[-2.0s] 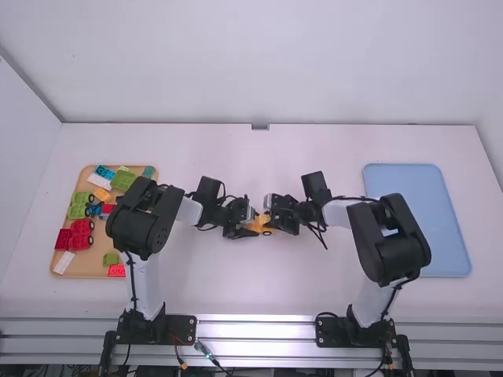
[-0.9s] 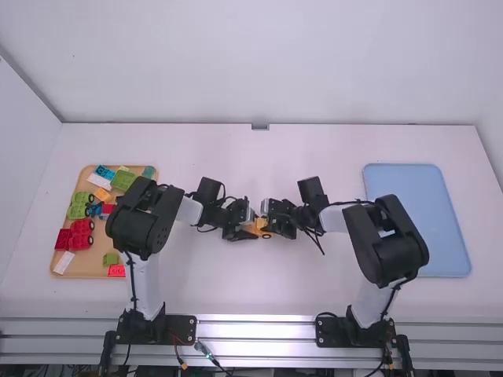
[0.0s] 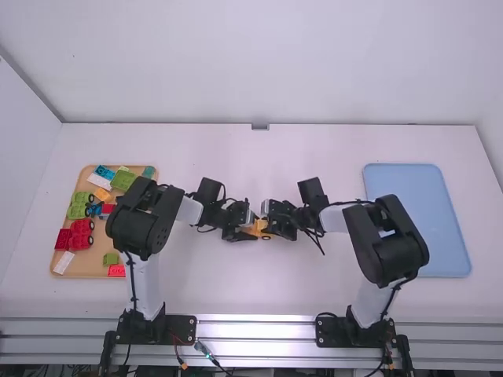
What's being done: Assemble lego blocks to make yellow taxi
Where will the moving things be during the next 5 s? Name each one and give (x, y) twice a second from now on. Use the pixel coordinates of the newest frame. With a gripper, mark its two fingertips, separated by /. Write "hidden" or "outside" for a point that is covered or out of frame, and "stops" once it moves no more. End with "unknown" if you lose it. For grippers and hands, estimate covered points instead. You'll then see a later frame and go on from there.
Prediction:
robot's left gripper: (258, 221)/(257, 238) (258, 220)/(257, 238) (258, 220)/(257, 237) (258, 220)/(257, 237) (258, 220)/(256, 237) (257, 219)/(256, 236) (257, 217)/(256, 234) (257, 212)/(257, 239) (238, 213)/(241, 238) (173, 168)/(200, 172) (122, 221)/(132, 191)
robot's right gripper: (262, 230)/(263, 221) (263, 233)/(264, 215) (264, 219)/(264, 219) (264, 225)/(264, 225) (263, 225)/(263, 225) (264, 225)/(264, 225) (262, 219)/(262, 219) (262, 213)/(268, 185) (262, 209)/(269, 180) (261, 197)/(270, 168) (260, 193)/(272, 165)

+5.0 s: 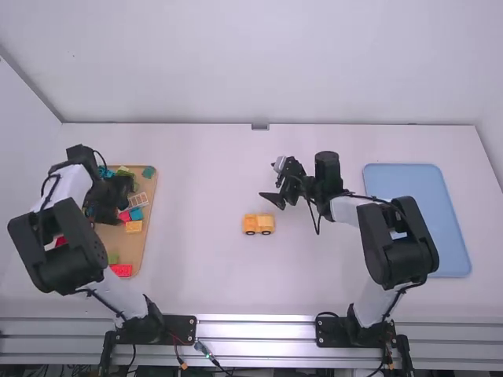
robot's left gripper: (122, 221)/(132, 191) (131, 226)/(136, 209) (126, 232)/(132, 217) (129, 233)/(135, 218) (132, 237)/(138, 219) (135, 240)/(140, 224) (139, 235)/(145, 219) stops

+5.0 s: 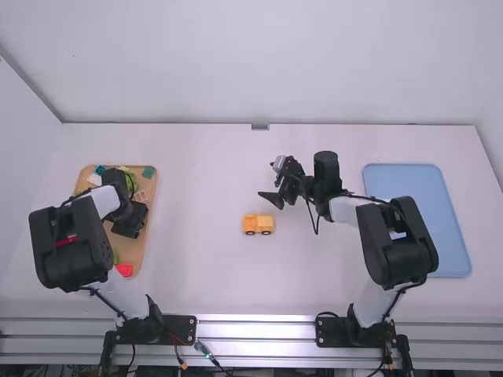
yellow lego brick: hidden hidden hidden hidden hidden hidden (209, 161) (217, 165) (226, 168) (236, 172) (242, 174)
robot's left gripper: (136, 235)/(142, 221) (137, 233)/(141, 225) (138, 233)/(141, 225) (134, 220)/(139, 212) (140, 190)/(146, 183) (189, 161)/(197, 160) (214, 161)/(219, 164) (216, 165)/(220, 167) (225, 162)/(228, 167) (244, 170)/(245, 176) (245, 174)/(245, 181)
robot's right gripper: (258, 192)/(270, 165) (258, 192)/(270, 165) (258, 192)/(270, 165) (258, 192)/(270, 165) (256, 184)/(270, 160) (254, 176)/(267, 155) (255, 171)/(267, 156) (249, 172)/(261, 156) (255, 164)/(264, 148) (248, 177)/(251, 158) (248, 183)/(247, 163)

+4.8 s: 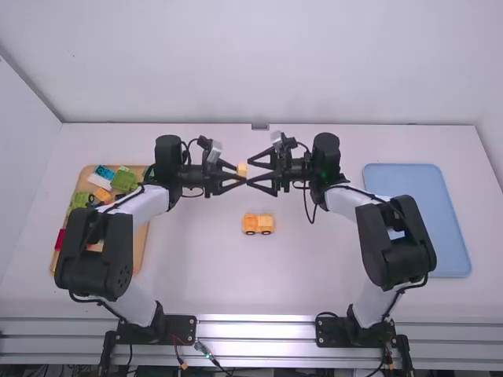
yellow lego brick: (241, 174) (242, 175) (244, 176) (244, 176) (244, 176) (254, 173) (256, 176) (244, 187) (232, 198) (224, 219) (224, 219)
robot's left gripper: (245, 173)/(245, 179) (245, 176)/(245, 183) (248, 177)/(248, 184) (248, 177)/(248, 184) (247, 168)/(249, 192) (227, 168)/(244, 179) (178, 175)/(207, 175) (140, 167)/(174, 163) (111, 191)/(145, 177) (97, 200)/(129, 182) (98, 200)/(130, 182)
robot's right gripper: (247, 182)/(248, 161) (247, 182)/(246, 164) (241, 181)/(241, 166) (242, 176)/(242, 170) (242, 175)/(242, 168) (250, 169)/(254, 165) (249, 174)/(255, 169) (237, 185)/(242, 178) (225, 201)/(227, 193) (222, 224)/(223, 215) (221, 224)/(221, 216)

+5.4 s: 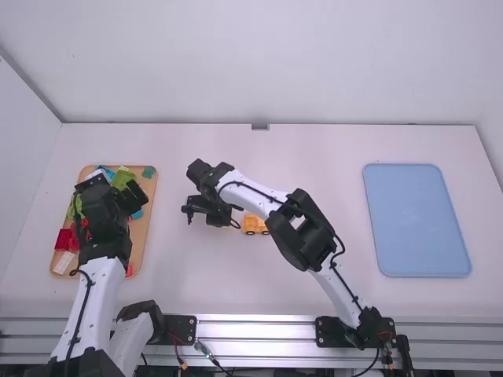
robot's left gripper: (101, 199)/(132, 181) (101, 199)/(132, 181) (101, 199)/(132, 181) (111, 191)/(144, 180) (153, 175)/(182, 190) (202, 184)/(217, 208) (216, 202)/(216, 229) (223, 206)/(220, 233) (225, 206)/(224, 232) (225, 209)/(224, 230) (223, 218)/(223, 228)
robot's right gripper: (219, 224)/(219, 216) (218, 225)/(219, 216) (218, 235)/(219, 207) (215, 216)/(218, 188) (229, 187)/(238, 158) (261, 188)/(281, 164) (271, 188)/(293, 168) stops

